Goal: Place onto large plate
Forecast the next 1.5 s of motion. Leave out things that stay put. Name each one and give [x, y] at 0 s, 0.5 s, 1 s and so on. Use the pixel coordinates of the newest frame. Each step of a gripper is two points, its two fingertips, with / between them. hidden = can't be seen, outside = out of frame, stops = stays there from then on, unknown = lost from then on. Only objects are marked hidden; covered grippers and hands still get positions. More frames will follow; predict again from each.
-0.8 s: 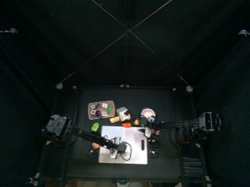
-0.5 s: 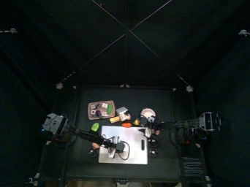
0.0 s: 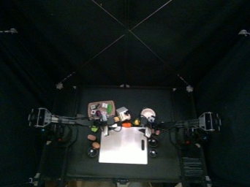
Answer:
robot's left gripper: [116, 125]/[116, 131] [110, 110]/[112, 115] [103, 107]/[107, 113] [102, 105]/[106, 111]

